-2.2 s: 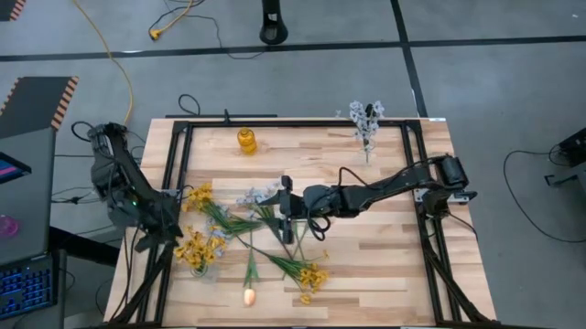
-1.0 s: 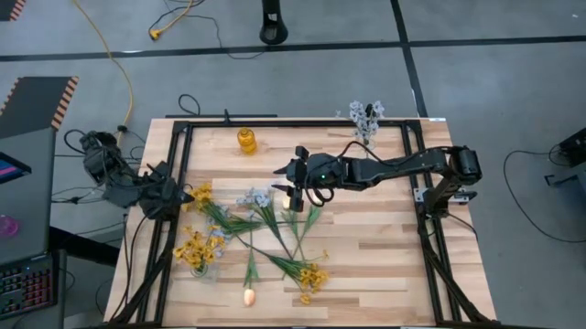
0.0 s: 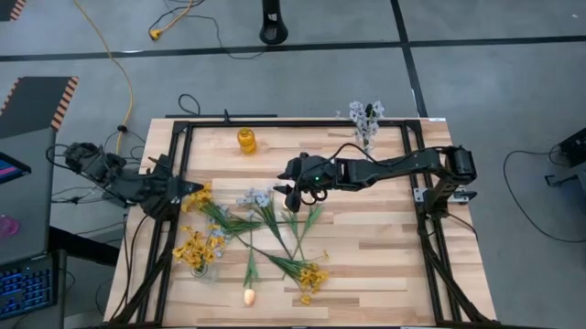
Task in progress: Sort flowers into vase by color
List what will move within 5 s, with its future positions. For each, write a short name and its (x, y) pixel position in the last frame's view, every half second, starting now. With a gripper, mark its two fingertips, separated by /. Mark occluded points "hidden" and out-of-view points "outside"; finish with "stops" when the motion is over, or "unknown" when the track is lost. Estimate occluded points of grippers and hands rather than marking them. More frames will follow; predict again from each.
peach tulip: (307, 226) (307, 226) (307, 226) (307, 226) (307, 226) (308, 226) (310, 227) (308, 222) (304, 217) (301, 211) (308, 200)
peach tulip: (250, 271) (250, 271) (250, 271) (250, 271) (250, 271) (250, 271) (250, 271) (252, 272) (254, 274) (256, 275) (273, 273)
yellow flower bunch: (295, 270) (295, 270) (295, 270) (295, 270) (295, 270) (295, 270) (295, 270) (298, 270) (301, 270) (304, 270) (320, 262)
yellow flower bunch: (211, 210) (211, 210) (211, 210) (211, 210) (211, 210) (211, 210) (211, 210) (212, 210) (212, 210) (212, 210) (226, 212)
pale blue flower bunch: (236, 227) (236, 227) (236, 227) (236, 227) (236, 227) (236, 227) (236, 227) (237, 226) (237, 226) (239, 226) (259, 224)
robot's left gripper: (203, 186)/(204, 187) (212, 186)/(214, 190) (233, 186)/(233, 193) (239, 179)/(239, 187) stops
robot's right gripper: (274, 188)/(278, 178) (282, 199)/(288, 190) (295, 204)/(304, 198) (312, 209)/(322, 207) (309, 215)/(319, 215) (301, 230)/(308, 230) (305, 233)/(309, 233) (306, 232)/(307, 231) (301, 225)/(301, 225) (305, 217)/(306, 216) (316, 204)/(317, 204)

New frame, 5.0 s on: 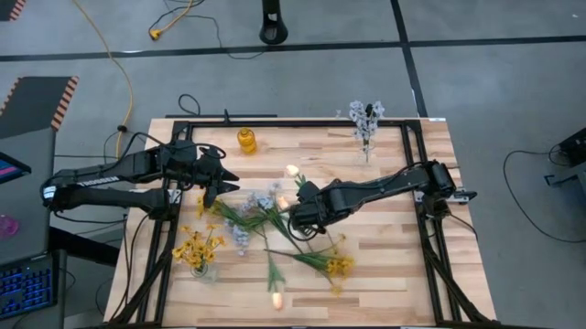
peach tulip: (308, 200) (309, 198) (328, 184) (327, 184) (327, 184) stops
robot's right gripper: (316, 204)/(317, 204) (309, 186)/(310, 186) (309, 183)/(310, 182) (311, 188)/(314, 185) (307, 193)/(314, 183) (326, 194)/(337, 189) (324, 190)/(334, 187) (320, 184)/(330, 181) (322, 182)/(332, 179) (325, 183)/(331, 181) (326, 182)/(326, 182)

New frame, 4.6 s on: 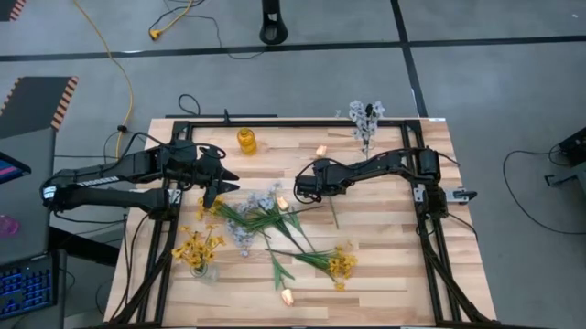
peach tulip: (327, 184) (322, 182) (311, 177) (292, 163) (269, 145) (250, 116) (249, 99) (246, 100) (240, 104) (240, 107) (237, 109)
robot's left gripper: (238, 179)/(239, 187) (238, 179)/(239, 187) (234, 177)/(235, 185) (234, 177)/(234, 185) (234, 177)/(234, 185) (230, 172)/(230, 180) (227, 165)/(228, 173) (227, 159)/(229, 167) stops
robot's right gripper: (325, 183)/(330, 181) (324, 182)/(324, 181) (309, 176)/(310, 176) (293, 165)/(294, 164) (271, 146)/(272, 146) (245, 115)/(245, 115) (244, 96)/(244, 95) (238, 99)/(238, 98) (234, 103)/(234, 103) stops

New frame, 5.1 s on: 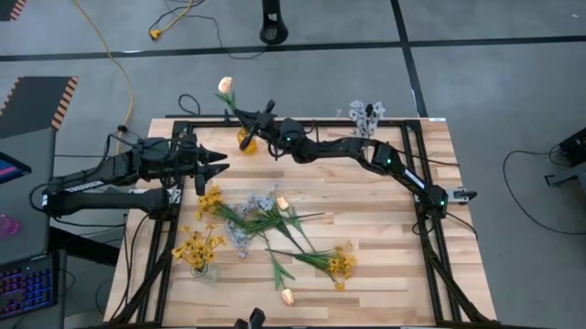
peach tulip: (236, 110) (234, 112) (235, 119) (231, 121) stops
robot's left gripper: (226, 157)/(229, 164) (226, 157)/(229, 164) (226, 157)/(229, 164) (226, 156)/(229, 164) (226, 157)/(229, 164) (228, 163)/(229, 172) (238, 176)/(238, 184) stops
robot's right gripper: (235, 110)/(235, 109) (233, 115)/(235, 113) (232, 118)/(236, 113) (230, 126)/(237, 115) (247, 130)/(254, 118) (262, 150)/(266, 136) (277, 171)/(280, 157) (290, 189)/(295, 177) (290, 214)/(292, 200) (286, 226)/(287, 213) (285, 226)/(286, 216)

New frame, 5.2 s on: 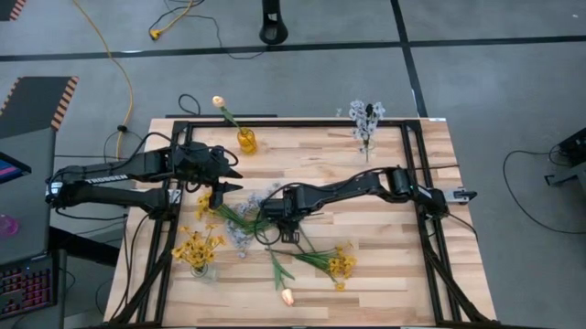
yellow flower bunch: (225, 211) (226, 208) (227, 204) stops
pale blue flower bunch: (262, 225) (263, 222) (266, 217) (275, 205) (284, 187) (297, 160) (327, 138) (357, 117) (375, 108) (385, 110) (396, 111)
robot's right gripper: (286, 223)/(286, 216) (287, 221)/(287, 220) (291, 216)/(291, 216) (305, 205)/(305, 204) (319, 189)/(320, 188) (336, 169)/(336, 169) (352, 154)/(352, 154) (372, 136)/(372, 136) (379, 127)/(380, 126) (382, 124)/(383, 123) (383, 129)/(384, 129)

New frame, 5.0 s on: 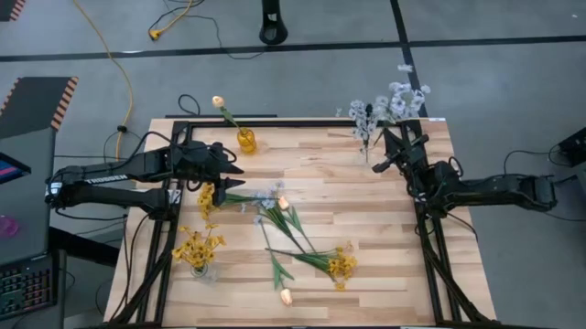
pale blue flower bunch: (396, 111) (396, 111) (393, 115) (390, 120) (386, 126) (385, 127) stops
robot's right gripper: (383, 129)/(384, 129) (382, 130)/(382, 130) (375, 131)/(375, 130) (374, 132)/(375, 131) (375, 131)/(380, 128) (367, 137)/(378, 131) (366, 135)/(378, 129) (367, 133)/(380, 127) (369, 138)/(382, 132) (370, 145)/(382, 138) (368, 159)/(378, 150)

